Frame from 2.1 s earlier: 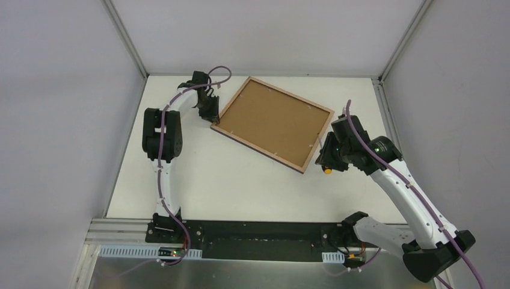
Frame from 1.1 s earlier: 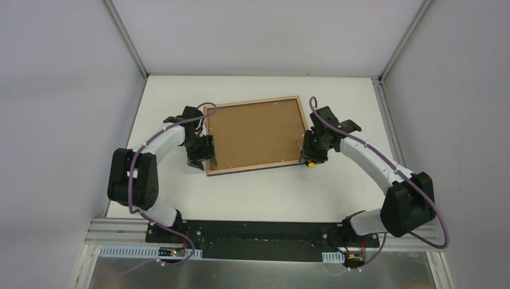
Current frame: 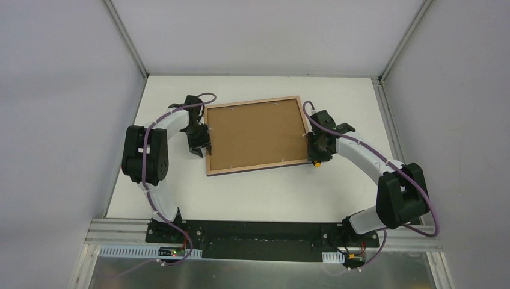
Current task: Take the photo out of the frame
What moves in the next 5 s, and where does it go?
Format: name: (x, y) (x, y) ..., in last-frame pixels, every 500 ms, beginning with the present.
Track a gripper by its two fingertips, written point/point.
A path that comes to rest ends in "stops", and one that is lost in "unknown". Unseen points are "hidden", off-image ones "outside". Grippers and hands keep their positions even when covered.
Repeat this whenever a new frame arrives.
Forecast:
wooden picture frame: (256, 134) (256, 134) (255, 136) (253, 138) (251, 140) (260, 144) (262, 144) (262, 144) (262, 144) (263, 145) (263, 150)
yellow and black screwdriver: (312, 152) (311, 151) (313, 147) (315, 142) (318, 136) (319, 153) (315, 157) (309, 154) (306, 150) (305, 148) (307, 144)
robot's left gripper: (203, 155)/(210, 153) (205, 154)/(208, 154) (205, 154)/(208, 154) (208, 158)/(211, 157) (217, 180)/(219, 177) (249, 195)/(254, 188) (242, 180)/(261, 170) (208, 139)/(229, 143) (214, 129)/(230, 131) (223, 134)/(227, 134) (220, 148)/(224, 148)
robot's right gripper: (310, 160)/(317, 161) (309, 159)/(315, 159) (303, 155)/(309, 155) (309, 133)/(315, 134) (312, 141)/(318, 143) (313, 163)/(319, 165) (310, 165)/(317, 167) (303, 160)/(309, 162) (301, 157)/(307, 159) (300, 156)/(306, 158) (304, 154)/(310, 155)

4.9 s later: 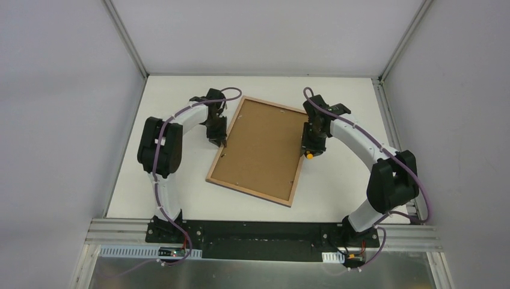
yellow and black screwdriver: (307, 144) (307, 142) (306, 142) (306, 143) (305, 144) (306, 145) (309, 146) (311, 148) (314, 181) (312, 202) (314, 205)
robot's left gripper: (220, 146)/(224, 146) (219, 157)/(223, 156) (219, 158)/(223, 157) (220, 158)/(223, 157) (220, 158)/(224, 157) (222, 159)/(225, 158) (222, 160)/(225, 159) stops
robot's right gripper: (303, 155)/(309, 156) (302, 151)/(308, 153) (301, 150)/(307, 152) (302, 151)/(308, 152) (300, 155)/(306, 157) (299, 164)/(305, 166) (300, 158)/(306, 158) (302, 154)/(308, 155) (309, 193)/(316, 194) (310, 212)/(317, 213) (310, 213)/(317, 215)

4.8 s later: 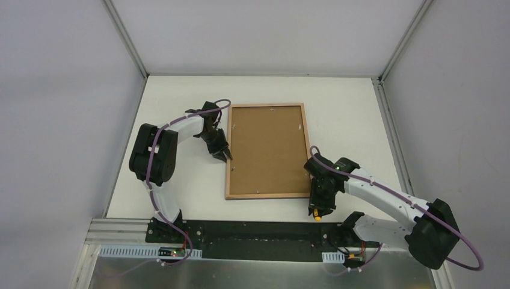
wooden picture frame: (269, 151) (269, 151) (269, 151) (269, 151) (269, 151) (269, 151) (269, 151) (269, 151) (268, 150) (253, 151) (252, 147)
yellow and black screwdriver: (314, 205) (313, 205) (310, 203) (300, 180) (304, 160) (308, 156) (313, 156) (315, 156) (314, 156) (310, 156) (304, 161)
robot's left gripper: (225, 162)/(229, 160) (225, 161)/(229, 160) (225, 161)/(229, 160) (225, 162)/(228, 160) (221, 164)/(233, 159) (219, 142)/(234, 135) (225, 121)/(235, 115) (226, 118)/(233, 114) (223, 120)/(224, 119) (192, 147)/(193, 146) (199, 171)/(199, 169)
robot's right gripper: (310, 214)/(317, 216) (306, 209)/(313, 211) (305, 212)/(312, 214) (292, 188)/(299, 189) (299, 164)/(306, 166) (301, 164)/(307, 166) (306, 166)/(312, 168) (308, 166)/(314, 167) (306, 166)/(313, 168) (302, 163)/(308, 166) (295, 171)/(301, 173)

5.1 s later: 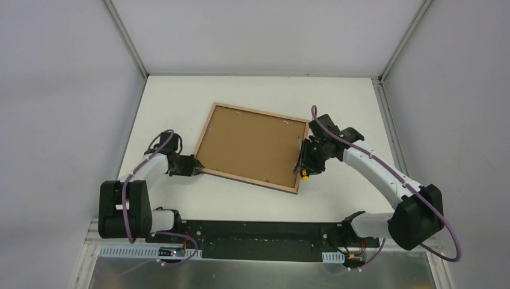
wooden picture frame: (253, 146) (250, 147) (250, 147) (251, 147) (253, 146) (254, 144) (252, 141) (251, 138) (251, 138) (251, 138) (250, 133)
yellow and black screwdriver: (303, 162) (304, 166) (300, 178) (301, 181) (304, 183) (304, 182) (302, 172) (295, 156) (304, 168) (307, 171) (306, 162)
robot's left gripper: (200, 173)/(200, 171) (194, 191)/(201, 175) (187, 161)/(203, 150) (189, 155)/(204, 149) (196, 160)/(202, 157) (198, 160)/(203, 157) (199, 161)/(203, 159) (199, 161)/(202, 159) (196, 160)/(205, 155) (198, 153)/(205, 149) (199, 152)/(201, 152)
robot's right gripper: (295, 172)/(302, 174) (296, 177)/(303, 178) (294, 189)/(301, 190) (294, 192)/(300, 193) (298, 195)/(305, 197) (299, 193)/(306, 195) (299, 181)/(305, 182) (291, 165)/(297, 166) (298, 180)/(304, 181) (301, 180)/(307, 181) (301, 174)/(307, 175)

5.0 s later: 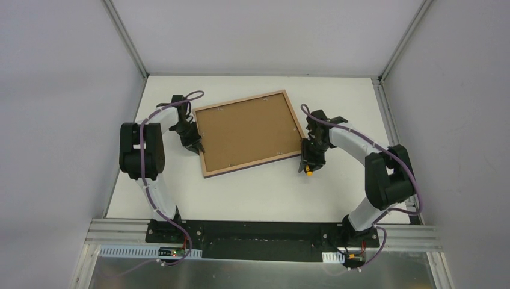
yellow and black screwdriver: (306, 161) (303, 152) (297, 145) (296, 140) (301, 146) (301, 140) (349, 146) (365, 166) (365, 176) stops
robot's right gripper: (301, 171)/(307, 172) (298, 163)/(304, 164) (293, 156)/(299, 157) (294, 153)/(300, 154) (298, 158)/(304, 159) (295, 151)/(301, 153) (342, 148)/(348, 151) (359, 176)/(362, 181) (355, 175)/(363, 185) (352, 171)/(364, 187) (347, 155)/(364, 171)

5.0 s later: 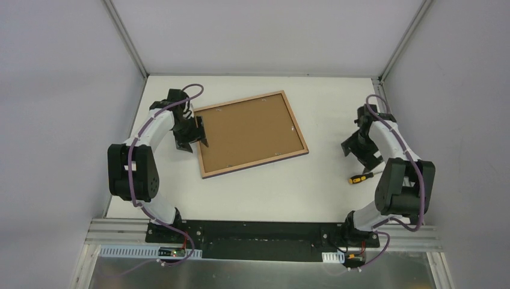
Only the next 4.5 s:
robot's left gripper: (193, 150)/(207, 145) (207, 148)/(222, 146) (201, 148)/(216, 143) (217, 150)/(233, 148) (226, 149)/(242, 152) (233, 152)/(248, 161) (247, 151)/(261, 170) (249, 152)/(258, 172) (249, 152)/(254, 165) (249, 152)/(252, 159)
robot's right gripper: (347, 156)/(364, 172) (274, 153)/(296, 155) (249, 161)/(269, 152) (297, 149)/(311, 162) (294, 151)/(302, 162) (295, 153)/(296, 156) (295, 157)/(297, 160) (294, 158)/(295, 161) (294, 159)/(295, 162) (292, 152)/(294, 159)

